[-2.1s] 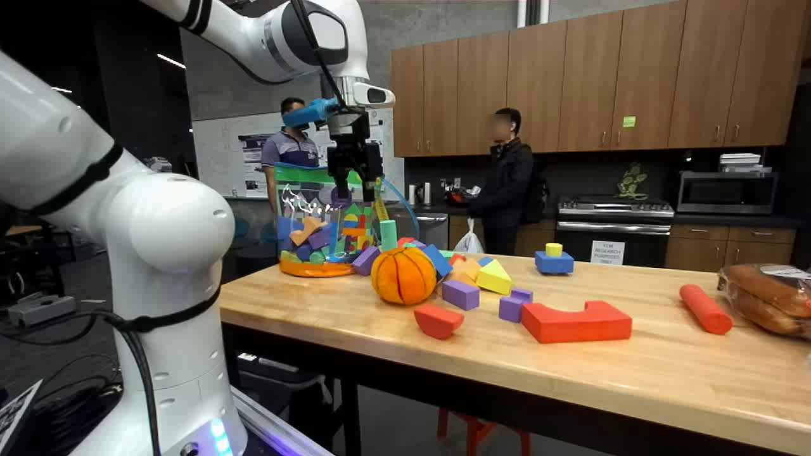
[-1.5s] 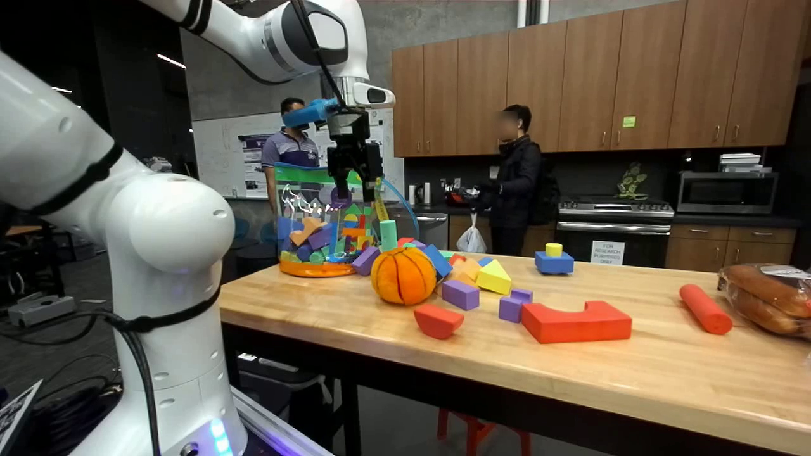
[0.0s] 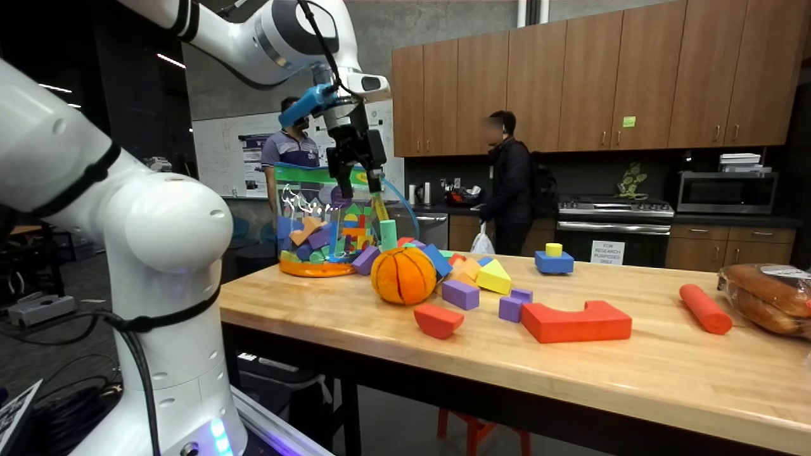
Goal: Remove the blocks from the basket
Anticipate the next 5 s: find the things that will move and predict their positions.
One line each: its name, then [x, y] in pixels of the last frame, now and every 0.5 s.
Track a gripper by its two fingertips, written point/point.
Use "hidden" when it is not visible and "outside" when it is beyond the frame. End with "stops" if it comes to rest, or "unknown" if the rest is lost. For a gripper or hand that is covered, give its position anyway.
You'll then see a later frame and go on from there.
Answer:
gripper: [376, 195]/[350, 200] [369, 127]/[344, 147] [334, 103]/[314, 123] [321, 113]/[306, 133] [323, 113]/[308, 133] [348, 98]/[331, 117] [345, 120]/[325, 135] [345, 155]/[323, 170] [344, 160]/[323, 174] [352, 166]/[329, 183] [347, 184]/[324, 199]

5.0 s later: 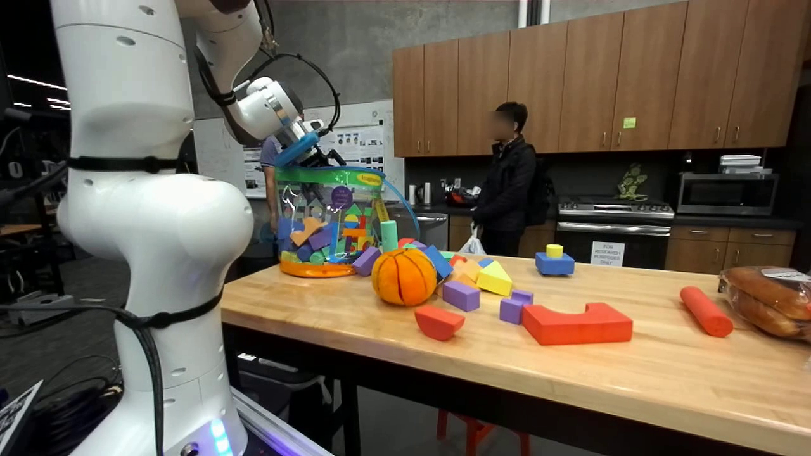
gripper: [347, 184]/[324, 199] [345, 207]/[321, 220] [350, 214]/[326, 224] [347, 218]/[322, 228] [353, 211]/[330, 222] [352, 213]/[330, 223] [357, 197]/[336, 208] [357, 176]/[339, 189] [353, 161]/[336, 176] [358, 153]/[342, 169] [361, 165]/[345, 180]

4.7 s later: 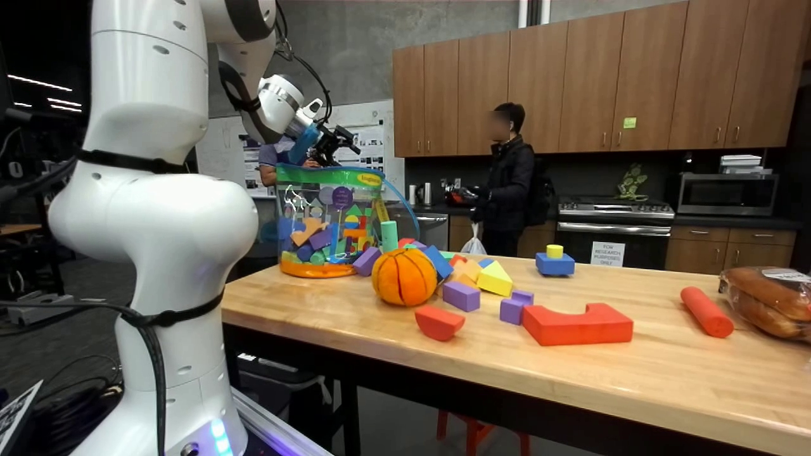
gripper: [360, 153]/[344, 168] [361, 176]/[345, 191] [361, 178]/[344, 192] [349, 167]/[333, 178] [340, 159]/[325, 170] [345, 165]/[327, 178] [356, 182]/[336, 197] [360, 210]/[338, 224] [361, 214]/[339, 226] [357, 229]/[334, 236] [355, 240]/[335, 243]

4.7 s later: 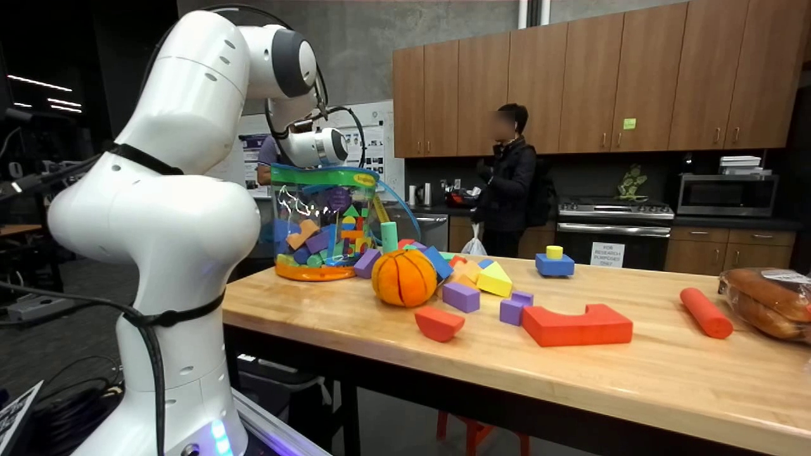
gripper: [357, 235]/[334, 240] [351, 242]/[337, 244] [345, 244]/[344, 244] [348, 237]/[348, 237] [350, 221]/[349, 222] [352, 220]/[345, 222] [355, 220]/[337, 224] [357, 217]/[335, 222] [356, 216]/[334, 220] [351, 217]/[329, 219] [343, 230]/[319, 232]

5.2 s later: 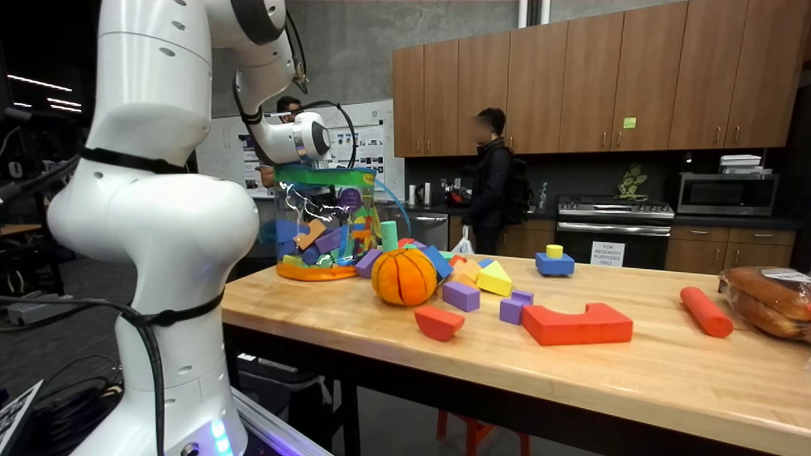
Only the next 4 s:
blue foam block: [338, 233] [338, 233] [339, 229] [343, 213] [351, 188] [363, 167] [379, 164] [399, 180] [418, 196]
gripper: [343, 233]/[319, 235] [337, 238]/[325, 239] [340, 237]/[329, 238] [350, 223]/[340, 226] [356, 194]/[346, 198] [362, 170]/[353, 175] [373, 155]/[366, 160] [395, 167]/[388, 170] [411, 202]/[405, 201]

